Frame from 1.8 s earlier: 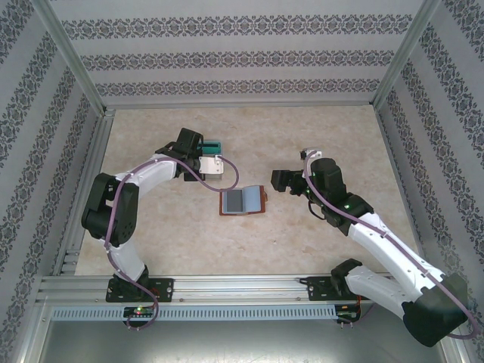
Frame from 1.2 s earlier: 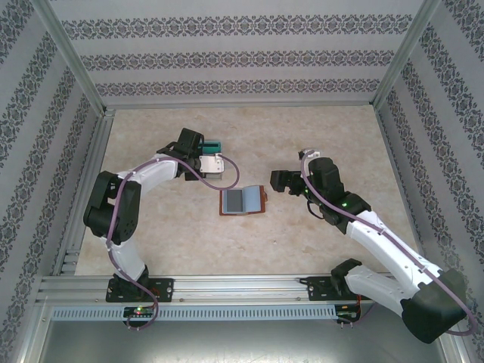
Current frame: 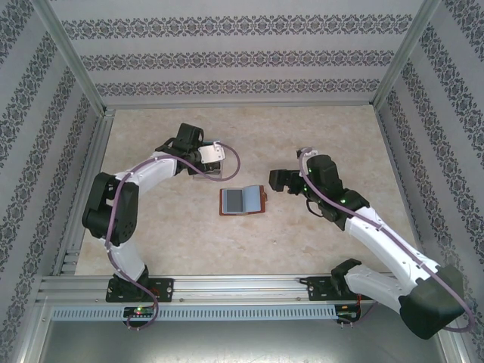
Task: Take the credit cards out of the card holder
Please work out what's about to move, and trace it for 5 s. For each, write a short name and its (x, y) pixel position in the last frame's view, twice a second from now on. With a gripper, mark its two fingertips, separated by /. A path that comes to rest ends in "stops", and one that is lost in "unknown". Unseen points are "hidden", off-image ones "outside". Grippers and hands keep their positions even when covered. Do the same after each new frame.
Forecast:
robot's left gripper: (182, 148)/(188, 161) (165, 132)/(193, 140) (152, 170)/(176, 157) (200, 187)/(202, 186) (213, 193)/(214, 192) (214, 195)/(215, 194) (210, 191)/(218, 186) (210, 191)/(218, 186) (208, 197)/(216, 192) (212, 197)/(220, 192) (212, 197)/(228, 189)
robot's right gripper: (273, 172)/(298, 171) (255, 176)/(280, 173) (245, 187)/(266, 185) (241, 190)/(265, 189) (242, 190)/(266, 190) (242, 190)/(266, 189) (248, 193)/(262, 193) (259, 202)/(266, 202) (260, 205)/(266, 205) stops

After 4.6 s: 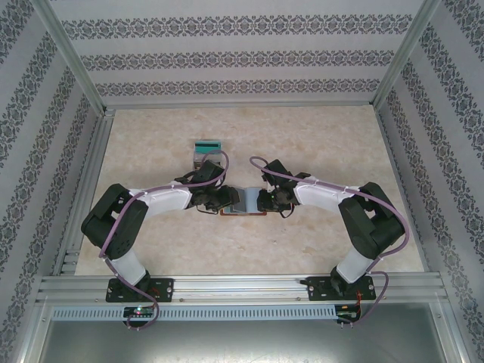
robot's left gripper: (212, 197)/(221, 192) (212, 197)/(229, 189) (215, 198)/(234, 188) (214, 195)/(235, 185) (211, 190)/(232, 181) (211, 193)/(232, 185) (212, 195)/(233, 187) (219, 194)/(239, 184) (213, 194)/(233, 185) stops

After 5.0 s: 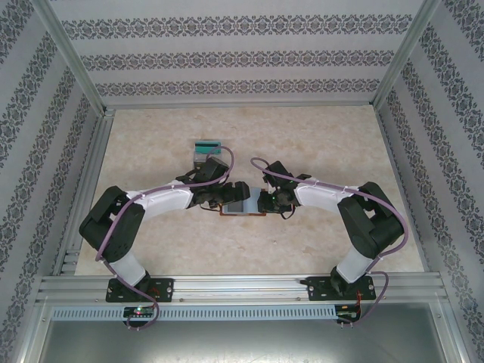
robot's left gripper: (210, 193)/(230, 184) (210, 196)/(230, 187) (213, 197)/(233, 188) (216, 196)/(235, 186) (217, 195)/(236, 185) (228, 185)/(247, 175) (235, 184)/(254, 174) (212, 188)/(231, 177) (212, 193)/(231, 182) stops

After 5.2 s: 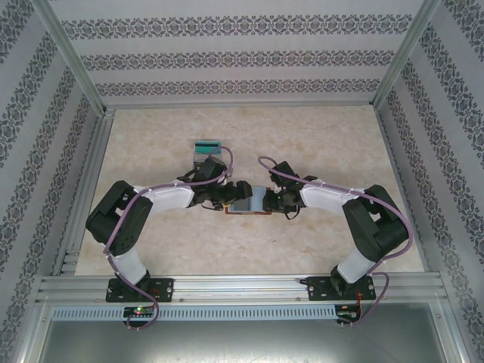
robot's left gripper: (218, 196)/(236, 185) (220, 196)/(238, 185) (221, 196)/(239, 185) (223, 194)/(240, 182) (226, 190)/(243, 178) (234, 185)/(250, 173) (241, 183)/(258, 171) (218, 186)/(236, 174) (215, 192)/(234, 181) stops

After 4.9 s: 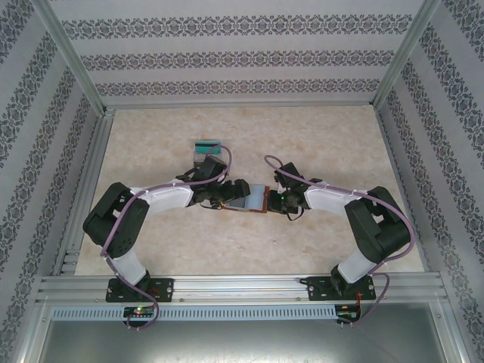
black credit card: (237, 196) (237, 196) (240, 196) (242, 196) (247, 195) (251, 194) (254, 194) (255, 195) (260, 197) stops
robot's left gripper: (213, 194)/(231, 183) (212, 193)/(230, 183) (214, 195)/(233, 185) (217, 195)/(236, 184) (225, 187)/(243, 176) (239, 186)/(256, 175) (239, 186)/(257, 175) (221, 183)/(237, 172) (224, 186)/(235, 178) (230, 185)/(237, 181) (233, 186)/(239, 182)
robot's right gripper: (269, 206)/(271, 206) (269, 206)/(271, 206) (269, 206)/(271, 206) (269, 206)/(271, 207) (269, 206)/(271, 207) (268, 206)/(271, 206) (272, 205)/(276, 206) (258, 189)/(261, 189) (261, 196)/(264, 197) (261, 197)/(264, 197) (267, 200)/(269, 201)

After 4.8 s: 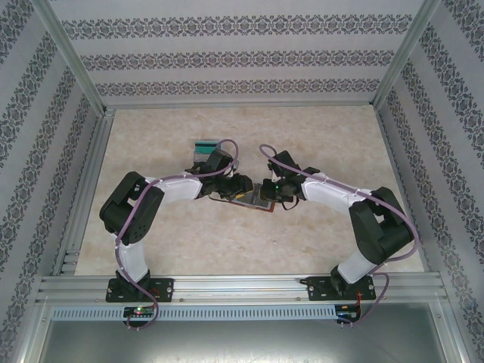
black credit card: (262, 196) (261, 195) (260, 195) (260, 195) (259, 195) (255, 193) (244, 190) (233, 181) (222, 169) (216, 161) hidden
robot's left gripper: (231, 185)/(238, 181) (235, 186)/(240, 182) (238, 187)/(242, 184) (242, 185)/(242, 185) (239, 187)/(239, 187) (234, 184)/(234, 184) (225, 183)/(225, 183) (214, 176)/(214, 176) (190, 161)/(190, 161) (185, 161)/(186, 162) (184, 165)/(184, 165)
robot's right gripper: (263, 194)/(267, 194) (267, 204)/(269, 204) (266, 203)/(269, 203) (266, 203)/(269, 203) (266, 202)/(268, 203) (266, 202)/(268, 203) (266, 202)/(268, 203) (266, 202)/(269, 202) (265, 189)/(274, 190) (263, 181)/(286, 184) (267, 181)/(291, 184)

